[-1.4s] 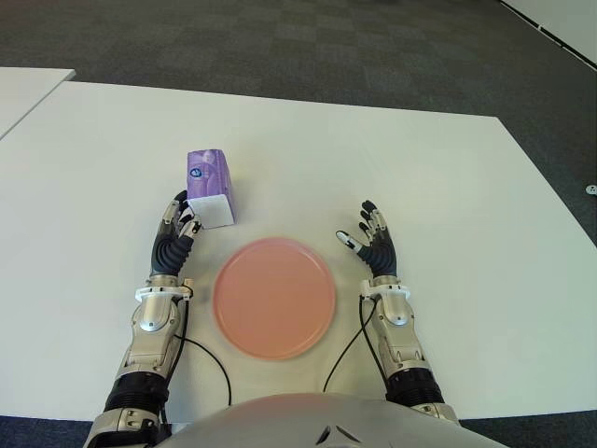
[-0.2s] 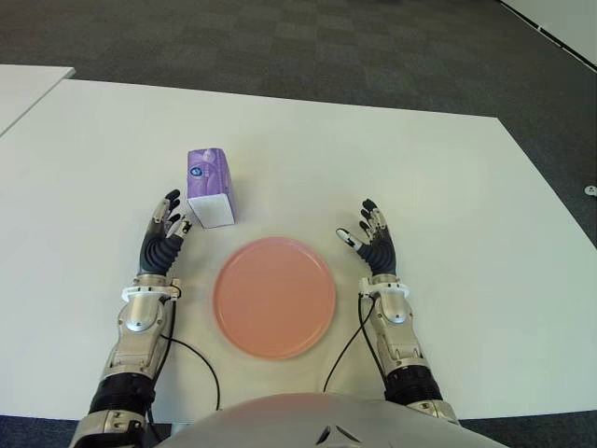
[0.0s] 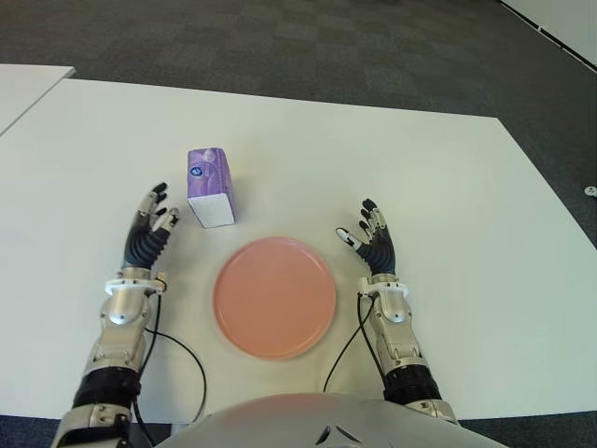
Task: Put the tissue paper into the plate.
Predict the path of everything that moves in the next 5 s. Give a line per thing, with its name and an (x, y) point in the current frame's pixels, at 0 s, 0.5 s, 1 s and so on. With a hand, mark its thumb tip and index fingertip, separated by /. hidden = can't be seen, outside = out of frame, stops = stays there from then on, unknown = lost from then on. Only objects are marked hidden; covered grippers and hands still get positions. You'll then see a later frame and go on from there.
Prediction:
hand on the left: (175, 210)/(165, 184) (174, 183)/(154, 138) (172, 157)/(143, 92) (174, 145)/(152, 72) (185, 164)/(199, 102) (188, 170)/(224, 123) (180, 160)/(231, 129) (172, 155)/(231, 132) (171, 159)/(231, 143) (171, 164)/(233, 148) (177, 176)/(236, 156)
hand on the right: (338, 230)/(366, 200) (335, 228)/(363, 198) (332, 226)/(361, 196) (330, 224)/(359, 194) (329, 222)/(357, 193) (329, 220)/(355, 191) stops

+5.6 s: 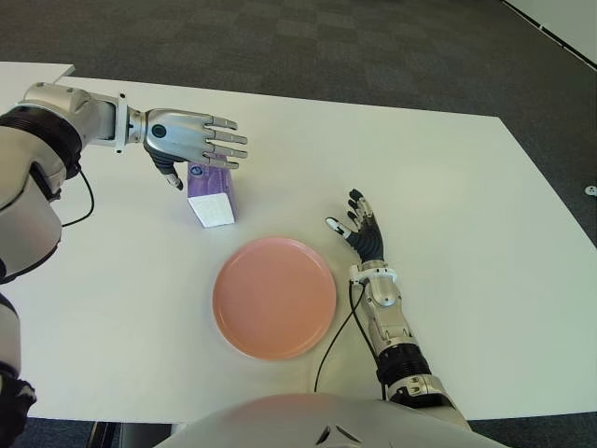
purple tissue pack: (211, 187) (211, 187) (211, 187) (216, 182) (221, 178) (228, 176) (230, 175) stops
hand on the left: (182, 189)/(239, 165) (182, 200)/(236, 176) (191, 206)/(243, 183) (196, 198)/(248, 173) (201, 189)/(252, 163) (210, 184)/(261, 160) (215, 165)/(268, 144) (213, 165)/(266, 143) (212, 165)/(265, 143) (211, 169)/(259, 142) (210, 176)/(247, 140)

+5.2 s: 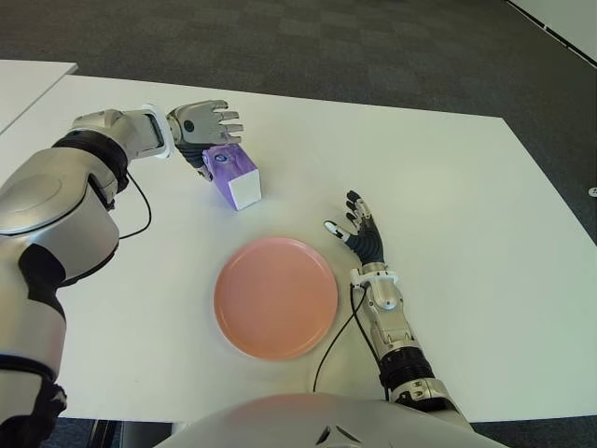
hand on the left: (210, 179)/(242, 140) (218, 179)/(245, 138) (225, 178)/(249, 136) (228, 178)/(253, 134) (227, 184)/(253, 141) (223, 192)/(250, 152) (219, 193)/(246, 153) (217, 194)/(242, 154) (222, 195)/(243, 154) (226, 196)/(245, 154) (231, 198)/(246, 154)

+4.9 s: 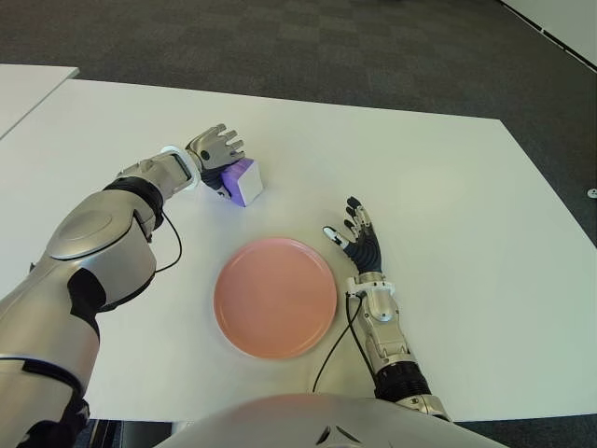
purple tissue pack: (234, 174) (239, 174) (239, 174) (238, 175) (238, 175) (241, 167) (255, 122) (272, 150) (291, 195) (285, 238) (263, 278)
hand on the left: (229, 198)/(245, 154) (236, 198)/(249, 154) (234, 197)/(248, 157) (238, 195)/(246, 158) (241, 195)/(246, 157) (245, 188)/(247, 147) (265, 148)/(249, 95) (274, 177)/(271, 115) (282, 223)/(298, 153) (270, 261)/(301, 197) (245, 292)/(289, 245)

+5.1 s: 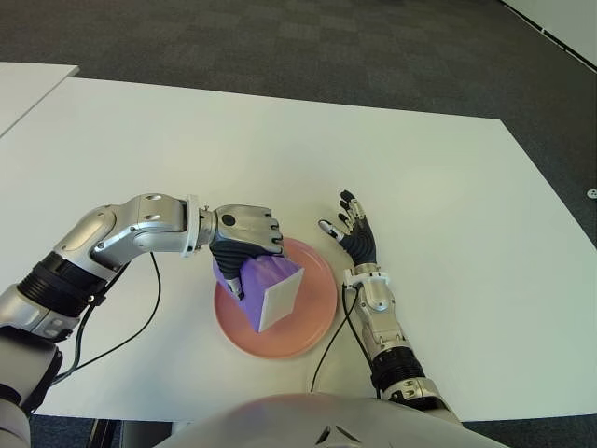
purple tissue pack: (258, 287) (261, 282) (272, 285) (282, 287) stops
hand on the left: (240, 299)/(286, 255) (240, 291)/(289, 255) (247, 291)/(302, 253) (254, 290)/(316, 252) (259, 284)/(322, 243) (256, 257)/(311, 212) (233, 161)/(245, 116) (209, 64)/(179, 19) (210, 108)/(187, 62) (226, 175)/(206, 143) (236, 201)/(220, 176)

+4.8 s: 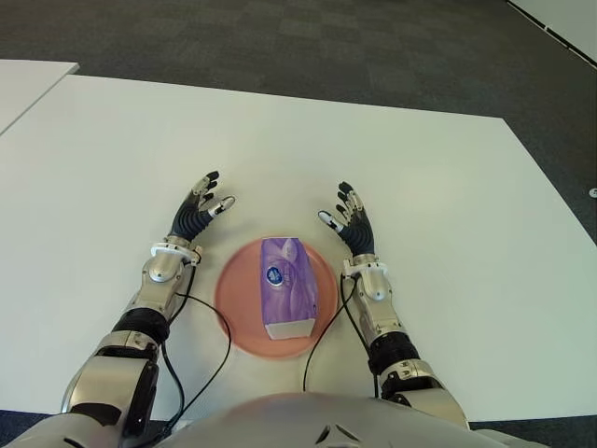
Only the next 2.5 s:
hand on the left: (234, 199)/(217, 173) (238, 205)/(224, 180) (241, 204)/(229, 179) (243, 208)/(229, 181) (238, 214)/(220, 190) (232, 214)/(210, 190)

